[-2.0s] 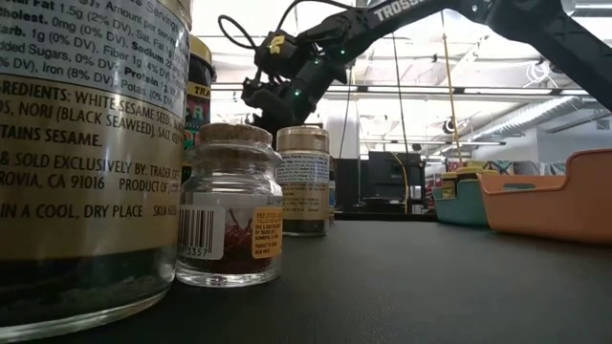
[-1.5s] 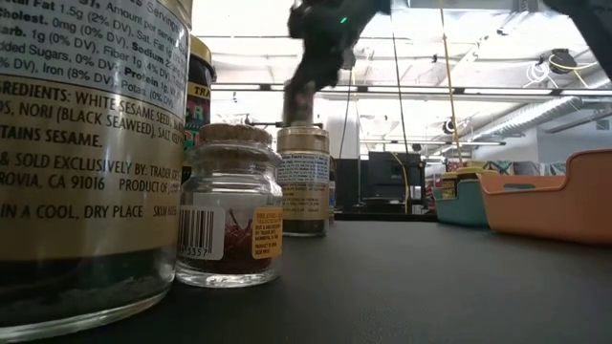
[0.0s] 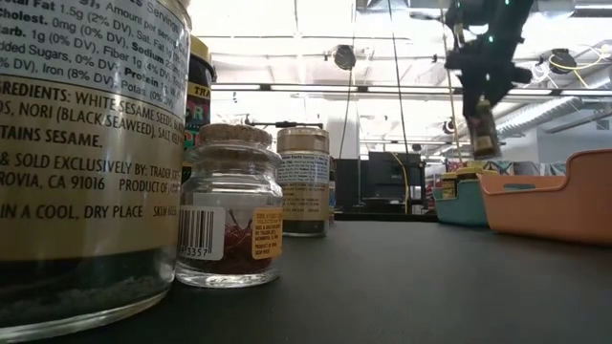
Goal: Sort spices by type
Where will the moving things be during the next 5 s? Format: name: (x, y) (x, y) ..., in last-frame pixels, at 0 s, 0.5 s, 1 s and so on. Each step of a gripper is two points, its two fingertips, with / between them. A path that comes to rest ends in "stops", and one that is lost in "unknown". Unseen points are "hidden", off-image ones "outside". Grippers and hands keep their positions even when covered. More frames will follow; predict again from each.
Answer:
yellow-lidded spice jar with pale label: (483, 129) (503, 153) (495, 166) (488, 177) (487, 176) (486, 176) (487, 182) (489, 189) (490, 192) stops
right gripper: (472, 120)/(484, 120) (491, 146)/(506, 138) (483, 159)/(499, 152) (476, 170)/(493, 164) (474, 169)/(492, 162) (473, 168)/(491, 161) (474, 171)/(494, 164) (475, 175)/(499, 168) (476, 178)/(502, 172) (473, 179)/(499, 173) (459, 166)/(484, 164)

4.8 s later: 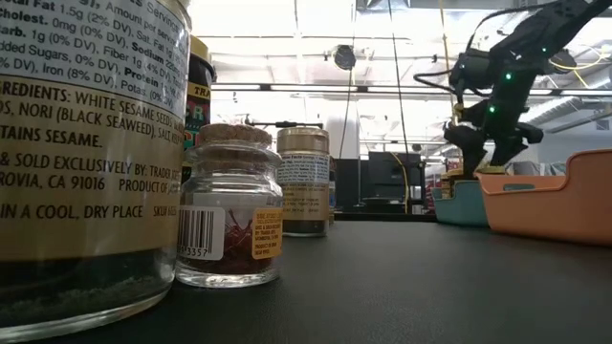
right gripper: (467, 178)/(493, 171) (448, 149)/(471, 154) (476, 168)/(481, 165) (484, 176)/(491, 172) (487, 183)/(495, 178) (483, 187)/(492, 183) (483, 187)/(492, 183) (473, 172)/(480, 168) (461, 154)/(466, 151) outside outside

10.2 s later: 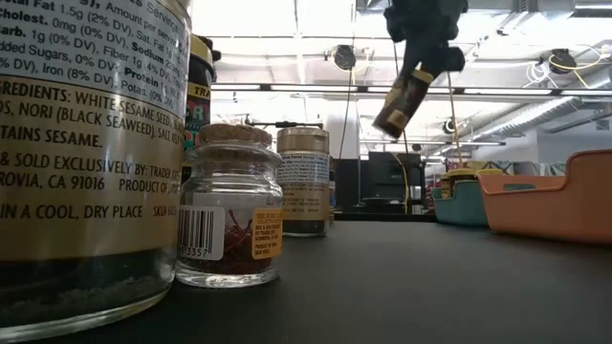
yellow-lidded spice jar with dark label: (403, 103) (449, 102) (463, 110) (487, 131) (507, 152) (513, 172) (508, 183) (506, 189) (504, 195) stops
right gripper: (399, 87)/(417, 94) (447, 90)/(463, 92) (456, 97)/(473, 98) (480, 120)/(496, 119) (500, 142)/(515, 139) (505, 161)/(521, 157) (500, 172)/(518, 168) (499, 175)/(518, 170) (498, 173)/(515, 169) (475, 153)/(491, 154) (405, 104)/(420, 115)

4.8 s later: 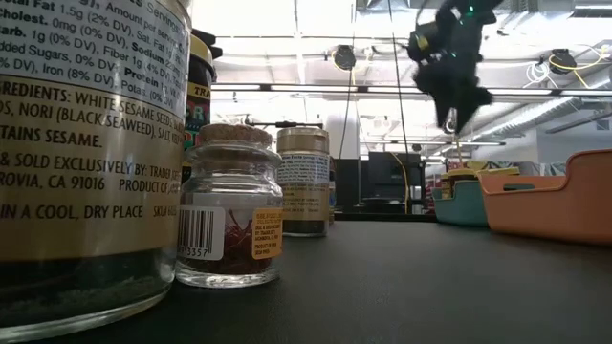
yellow-lidded spice jar with colorful label: (167, 145) (167, 145) (167, 145) (167, 145) (167, 145) (167, 145) (165, 145) (164, 145) (163, 129) (163, 101) (171, 61)
right gripper: (441, 129)/(457, 135) (351, 67)/(364, 86) (268, 48)/(292, 69) (186, 29)/(220, 52) (118, 17)/(162, 41) (108, 32)/(156, 53) (108, 57)/(156, 75) (121, 82)/(164, 96) (130, 76)/(169, 91) (132, 53)/(171, 69) (143, 17)/(181, 33)

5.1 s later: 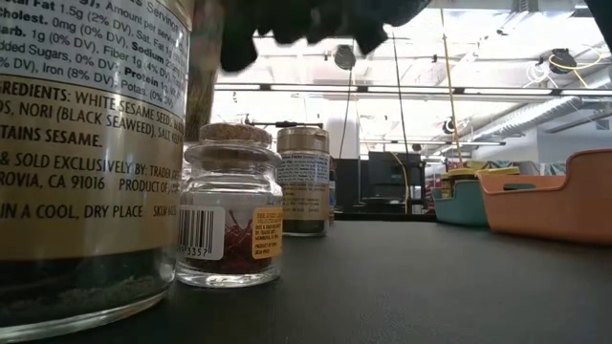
yellow-lidded spice jar with colorful label: (179, 43) (319, 26) (405, 109) (449, 146) (471, 173) (474, 189) (472, 193) stops
right gripper: (153, 0)/(189, 14) (312, 0)/(327, 4) (390, 92)/(405, 96) (432, 133)/(451, 130) (453, 163)/(473, 157) (458, 175)/(477, 168) (457, 170)/(479, 166) (445, 149)/(465, 150) (412, 108)/(427, 119) (372, 71)/(383, 90) (342, 55)/(351, 81)

